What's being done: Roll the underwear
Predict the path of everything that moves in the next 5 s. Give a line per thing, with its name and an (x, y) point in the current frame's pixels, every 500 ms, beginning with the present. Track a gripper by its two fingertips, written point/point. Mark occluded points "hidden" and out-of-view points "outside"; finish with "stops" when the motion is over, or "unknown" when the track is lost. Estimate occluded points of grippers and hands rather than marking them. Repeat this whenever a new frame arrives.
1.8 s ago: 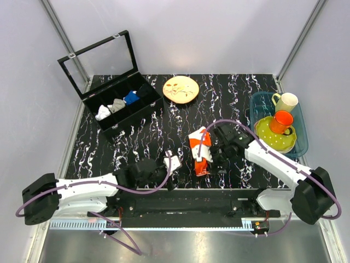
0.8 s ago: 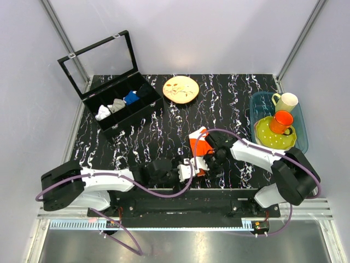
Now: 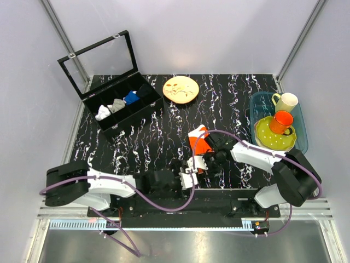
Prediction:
orange underwear with white waistband: (200, 148) (199, 144) (199, 144) (202, 149) (205, 154) (207, 156) (208, 157) (209, 157) (210, 156) (208, 151) (209, 149)
robot's left gripper: (187, 167)/(192, 186) (179, 162)/(188, 181) (177, 163)/(186, 181) (178, 166)/(186, 185) (190, 171)/(194, 191) (199, 166)/(204, 184) (203, 171)/(204, 175) (204, 173)/(204, 174) (205, 171)/(206, 173) (203, 166)/(204, 166) (202, 166)/(204, 165)
robot's right gripper: (210, 177)/(205, 165) (208, 172)/(205, 161) (208, 169)/(205, 157) (204, 163)/(203, 161) (206, 173)/(206, 172) (207, 175)/(207, 174) (208, 176)/(207, 174) (212, 165)/(212, 159) (223, 151)/(225, 133) (216, 179)/(211, 164) (214, 175)/(209, 163)

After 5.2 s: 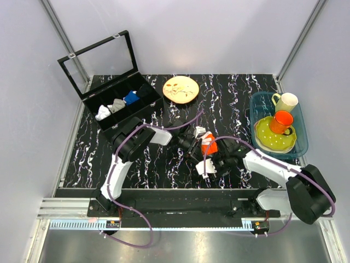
orange underwear with white waistband: (209, 148) (207, 146) (207, 151) (208, 161) (210, 163) (212, 161) (213, 158) (211, 157) stops
robot's left gripper: (202, 165)/(205, 164) (192, 151)/(197, 152) (175, 149)/(183, 163) (197, 166)/(199, 186) (203, 164)/(204, 177) (204, 170)/(205, 172) (207, 168)/(207, 169) (204, 167)/(205, 167) (204, 167)/(205, 166) (202, 160)/(210, 160) (180, 146)/(191, 152)
robot's right gripper: (215, 174)/(210, 162) (211, 164)/(210, 159) (211, 168)/(210, 165) (212, 175)/(211, 173) (213, 175)/(213, 174) (216, 172)/(215, 167) (225, 156)/(227, 142) (221, 175)/(214, 158) (220, 173)/(214, 160) (220, 170)/(216, 161) (219, 170)/(216, 160)

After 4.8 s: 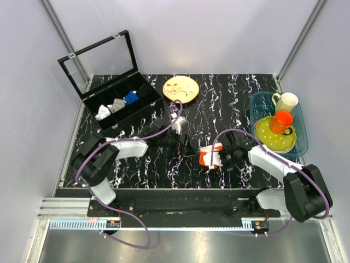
orange underwear with white waistband: (211, 156) (210, 154) (211, 154) (213, 154) (215, 153) (216, 152) (217, 153) (217, 153) (216, 153) (207, 154) (186, 129)
robot's left gripper: (185, 148)/(196, 153) (178, 146)/(188, 155) (179, 149)/(187, 163) (177, 149)/(186, 159) (194, 142)/(200, 148) (202, 145)/(210, 150) (209, 144)/(217, 149) (213, 149)/(217, 153) (214, 152)/(215, 153) (205, 152)/(206, 153) (184, 129)/(186, 130)
robot's right gripper: (219, 169)/(216, 160) (218, 168)/(216, 158) (215, 161)/(215, 158) (217, 160)/(217, 158) (219, 155)/(219, 154) (221, 155)/(221, 154) (221, 154)/(222, 154) (222, 155)/(222, 154) (222, 154)/(222, 153) (220, 139)/(222, 134) (218, 139)/(220, 134)

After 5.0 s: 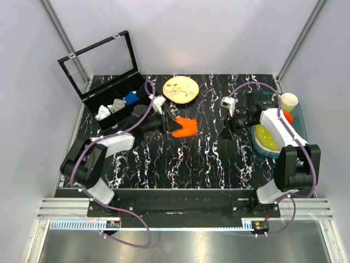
orange underwear with white waistband: (184, 127) (134, 95) (106, 101) (107, 111) (108, 115) (108, 118) stops
robot's left gripper: (180, 126)/(182, 126) (126, 92)/(129, 92) (101, 102)/(104, 101) (101, 112)/(105, 112) (102, 116)/(105, 115) (103, 122)/(106, 121) (105, 123)/(108, 123) (107, 125)/(110, 125) (105, 126)/(112, 125) (102, 126)/(109, 124) (98, 119)/(107, 117)

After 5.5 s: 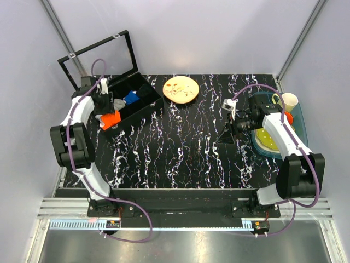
robot's left gripper: (106, 114)/(114, 114) (107, 120)/(110, 119) (106, 123)/(108, 123) (106, 124)/(110, 123) (104, 122)/(109, 121) (109, 125)/(113, 124) (111, 126)/(115, 125) (98, 113)/(112, 110) (89, 106)/(109, 103) (99, 107)/(120, 109) (99, 111)/(120, 115)
robot's right gripper: (217, 143)/(218, 137) (217, 143)/(218, 137) (217, 143)/(218, 137) (217, 143)/(218, 137) (217, 143)/(218, 137) (217, 143)/(218, 137) (217, 144)/(218, 138) (217, 144)/(219, 138) (230, 118)/(243, 105) (247, 95)/(270, 92) (256, 93)/(278, 94)

